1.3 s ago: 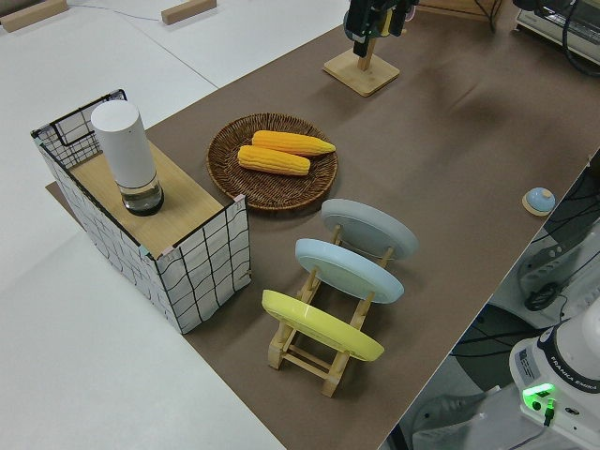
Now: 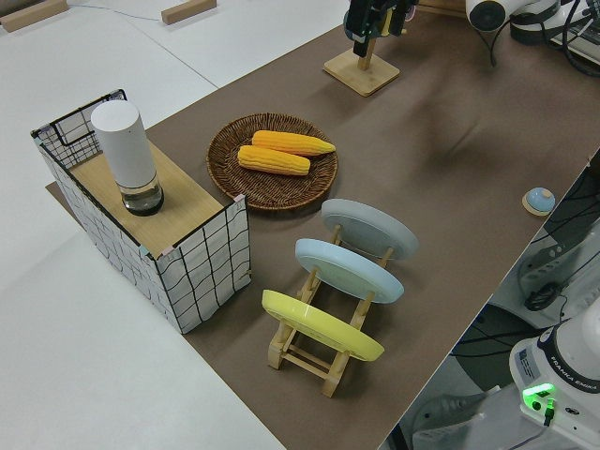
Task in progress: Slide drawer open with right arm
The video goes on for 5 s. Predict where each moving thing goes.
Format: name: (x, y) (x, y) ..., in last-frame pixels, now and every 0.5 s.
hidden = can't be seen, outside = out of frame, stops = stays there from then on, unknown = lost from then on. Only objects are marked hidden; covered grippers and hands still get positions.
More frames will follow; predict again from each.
wooden drawer: (471, 3) (475, 4) (478, 4) (481, 5) stops

